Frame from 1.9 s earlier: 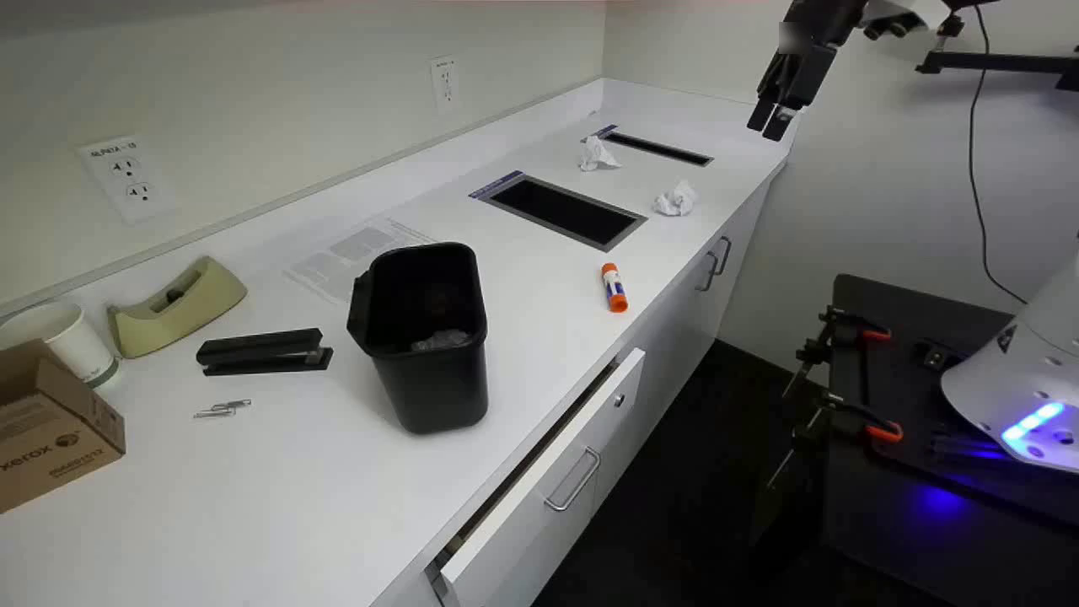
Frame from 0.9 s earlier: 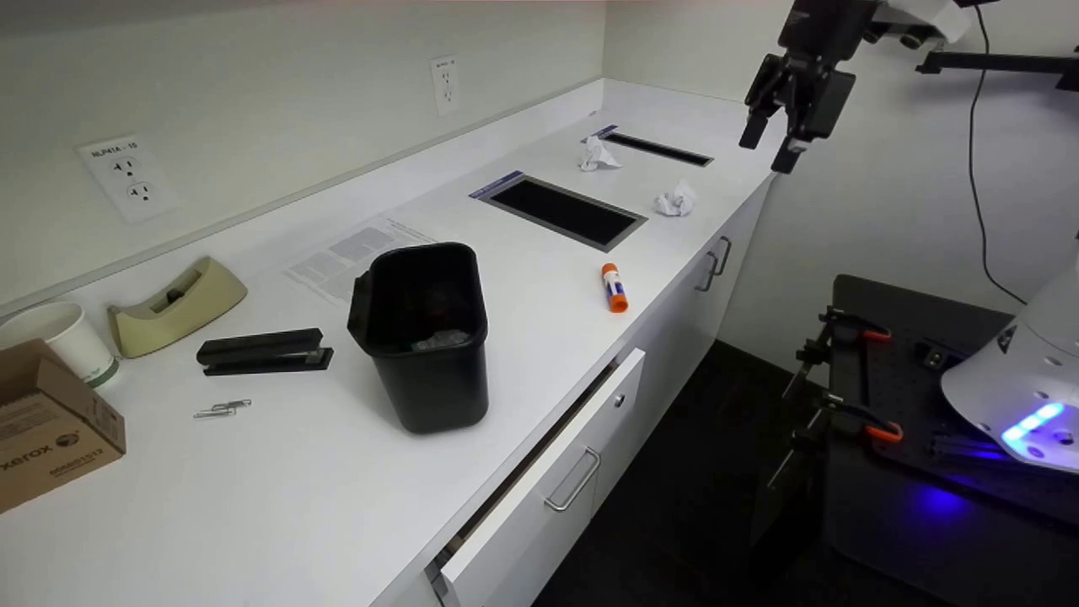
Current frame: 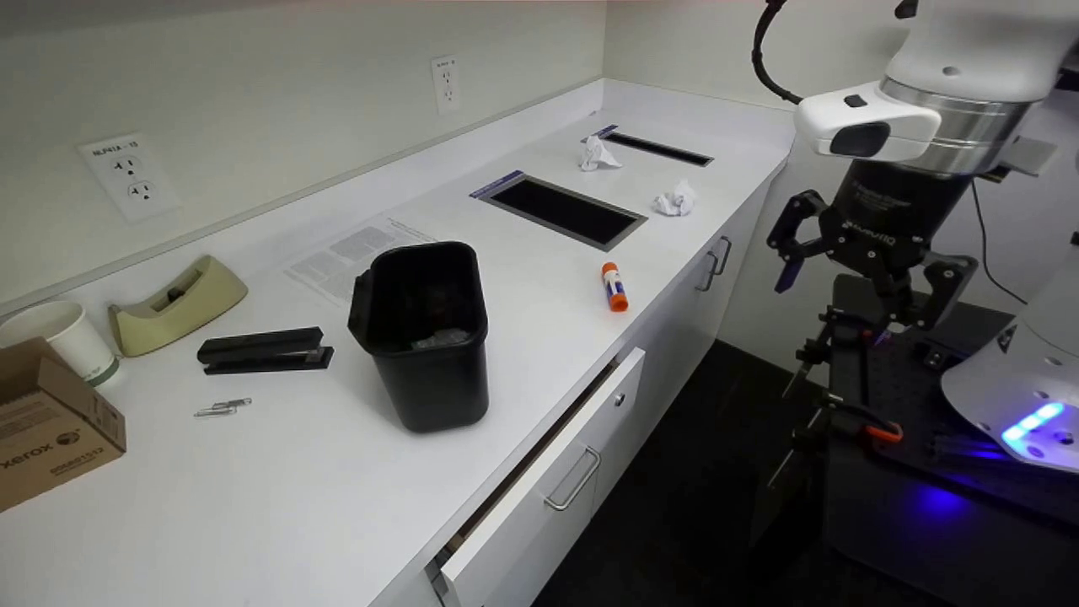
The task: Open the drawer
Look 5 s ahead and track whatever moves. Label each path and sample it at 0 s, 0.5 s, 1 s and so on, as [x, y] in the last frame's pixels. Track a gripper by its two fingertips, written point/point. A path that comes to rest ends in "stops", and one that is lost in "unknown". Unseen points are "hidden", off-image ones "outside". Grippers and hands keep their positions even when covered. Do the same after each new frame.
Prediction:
gripper: [783, 291]/[865, 339] [782, 293]/[864, 342] [767, 377]/[855, 418] [710, 459]/[789, 484] [700, 477]/[779, 502] [665, 481]/[726, 510] [639, 481]/[675, 518] [637, 495]/[660, 531] [637, 493]/[660, 529] [613, 489]/[630, 515] [581, 496]/[593, 519]

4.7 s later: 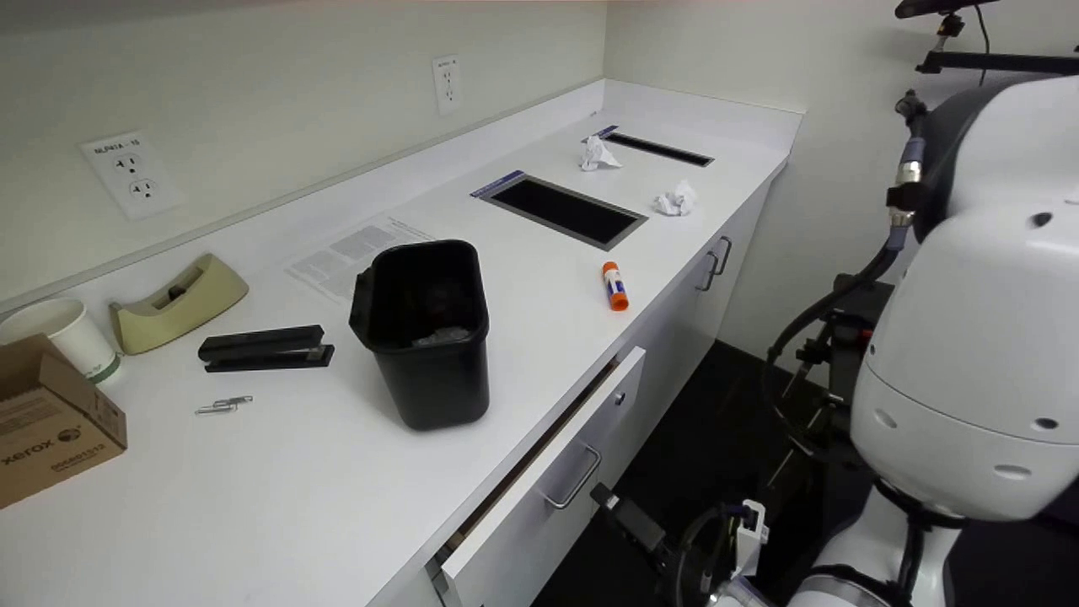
white-fronted wooden drawer: [536, 477] [536, 477] [536, 477] [533, 476] [534, 477] [562, 489] [589, 500] [606, 505] [623, 511] stops
gripper: [597, 492]/[611, 515] [571, 494]/[582, 517] [563, 474]/[569, 499] [562, 470]/[563, 482] [565, 478]/[565, 481] [605, 507]/[604, 510] [673, 558]/[672, 561] [722, 593]/[720, 596] outside outside outside

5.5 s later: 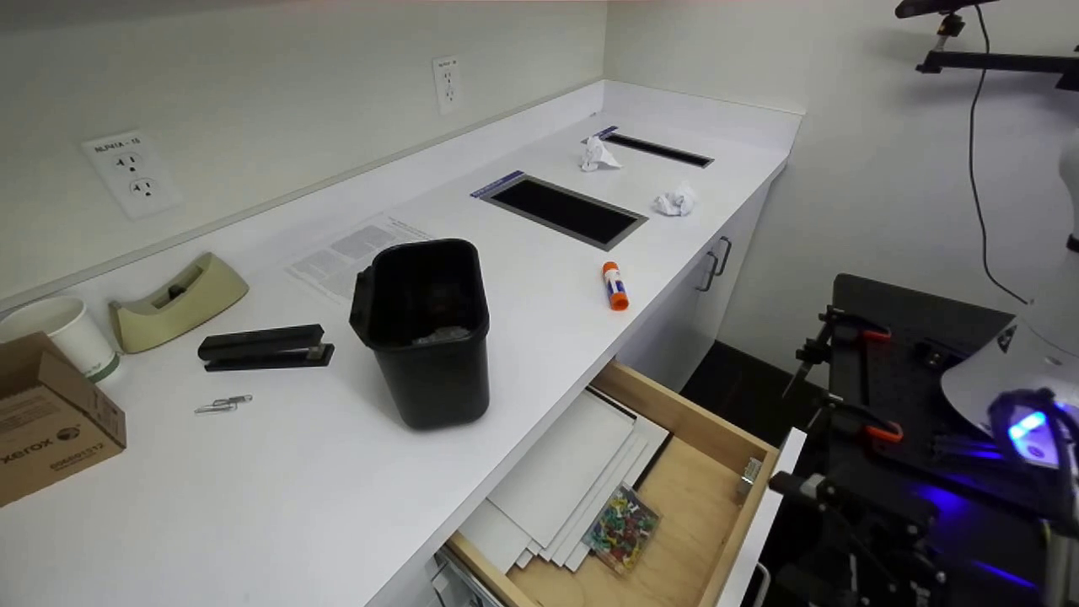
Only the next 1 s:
gripper: [773, 492]/[783, 576] [847, 362]/[842, 457] [839, 224]/[834, 320]

